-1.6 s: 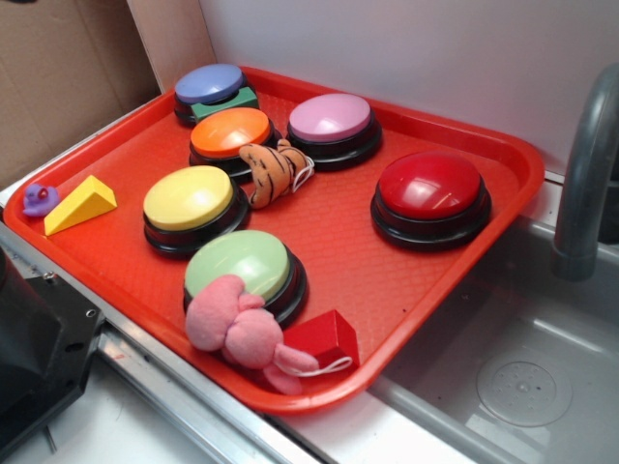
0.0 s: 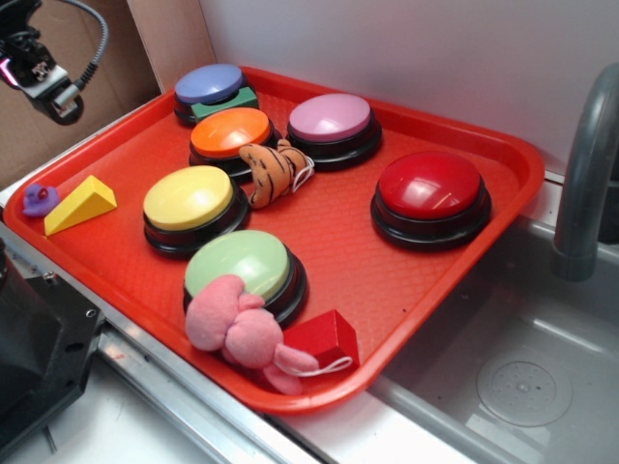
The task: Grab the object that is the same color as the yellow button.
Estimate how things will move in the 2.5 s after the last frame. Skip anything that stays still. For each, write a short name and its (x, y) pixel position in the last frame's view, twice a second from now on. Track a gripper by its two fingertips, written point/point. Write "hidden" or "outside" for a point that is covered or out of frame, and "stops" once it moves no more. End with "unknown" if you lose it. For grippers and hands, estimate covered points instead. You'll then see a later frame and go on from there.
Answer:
yellow wedge block: (82, 205) (82, 205) (82, 205) (77, 196) (68, 182) (61, 171)
robot's right gripper: (34, 84)/(73, 112) (80, 130)/(109, 157) (92, 176)/(118, 204) (98, 191)/(122, 217) (93, 195)/(114, 213) (94, 146)/(124, 161)

